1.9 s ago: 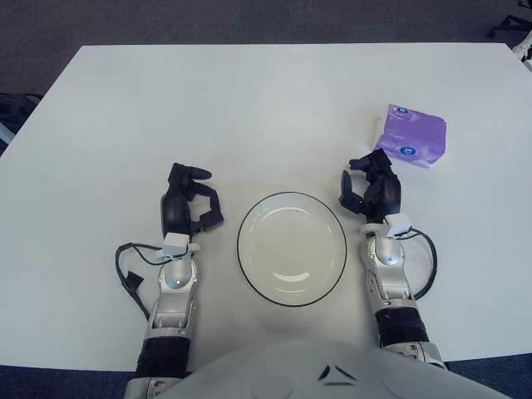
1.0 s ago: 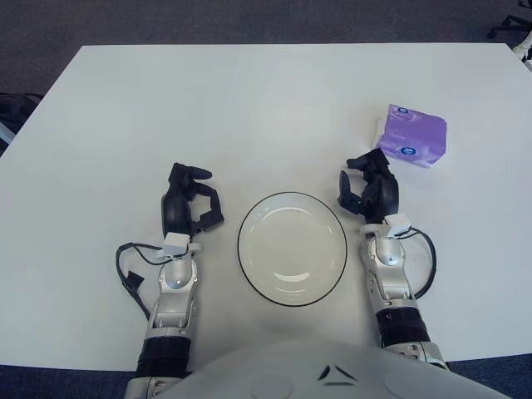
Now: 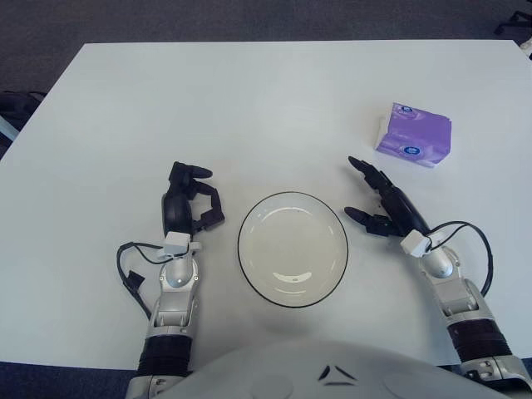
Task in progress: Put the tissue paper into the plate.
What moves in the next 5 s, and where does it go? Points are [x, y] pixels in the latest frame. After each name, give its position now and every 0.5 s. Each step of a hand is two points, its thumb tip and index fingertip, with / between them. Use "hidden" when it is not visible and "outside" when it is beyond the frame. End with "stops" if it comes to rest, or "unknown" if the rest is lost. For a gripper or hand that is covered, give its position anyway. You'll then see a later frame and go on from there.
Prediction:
right robot hand: [345, 209]/[348, 157] [366, 189]/[368, 125] [383, 177]/[376, 106] [404, 148]/[389, 77] [411, 146]/[388, 80] [418, 144]/[386, 84] [425, 145]/[385, 89] [429, 157]/[383, 106] [428, 164]/[382, 115] [423, 165]/[380, 115] [415, 156]/[380, 105]

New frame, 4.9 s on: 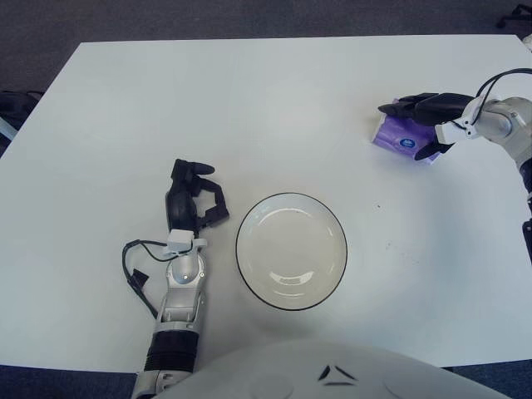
purple tissue pack: [411, 129] [413, 124] [414, 120] [414, 120] [414, 120] [414, 120] [413, 121] [413, 122] [412, 122] [415, 122] [421, 123]
right robot hand: [415, 159]/[378, 108] [415, 145]/[387, 92] [417, 129]/[397, 72] [419, 121]/[406, 61] [411, 128]/[398, 72] [401, 138]/[387, 86] [397, 143]/[381, 92] [394, 146]/[378, 96] [388, 144]/[378, 95] [386, 141]/[387, 92] [387, 138]/[400, 88]

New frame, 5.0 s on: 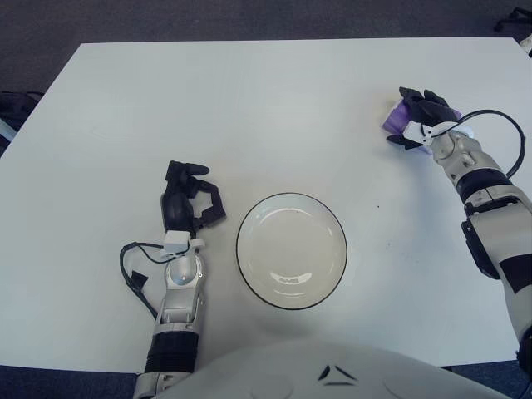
purple tissue pack: [421, 123] [423, 125] [425, 126] [427, 128] [425, 129] [419, 124] [402, 114] [385, 109] [359, 116] [329, 130] [321, 166]
right robot hand: [387, 138]/[400, 88] [389, 138]/[401, 94] [392, 138]/[403, 100] [395, 138]/[404, 106] [394, 134]/[402, 106] [394, 121]/[402, 96] [380, 109]/[385, 83] [372, 112]/[373, 84] [355, 130]/[350, 102] [335, 156]/[322, 128] [337, 191]/[318, 173]

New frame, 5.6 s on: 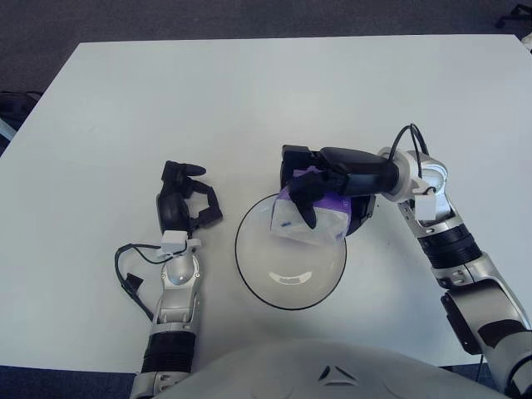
purple tissue pack: [312, 209] [317, 215] [301, 216] [300, 242] [300, 254] stops
left robot hand: [191, 184]/[206, 171] [191, 184]/[206, 171] [191, 183]/[206, 170] [187, 178]/[202, 165] [185, 174]/[200, 161] [185, 169]/[200, 156] [187, 170]/[203, 157] [191, 174]/[208, 161] [192, 179]/[208, 167] stops
right robot hand: [339, 233]/[313, 228] [346, 239]/[319, 238] [331, 245]/[283, 229] [333, 239]/[268, 213] [337, 237]/[263, 207] [344, 238]/[267, 212] [349, 210]/[279, 166] [346, 157]/[302, 110] [375, 146]/[351, 96] [373, 133]/[353, 108] [363, 127]/[349, 120]

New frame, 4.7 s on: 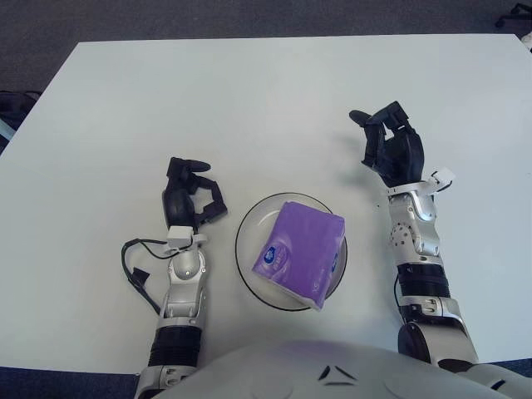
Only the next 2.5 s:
right robot hand: [368, 126]/[349, 114] [360, 128]/[348, 125] [359, 135]/[352, 133] [358, 141]/[354, 139] [354, 144]/[353, 141] [356, 146]/[355, 142]

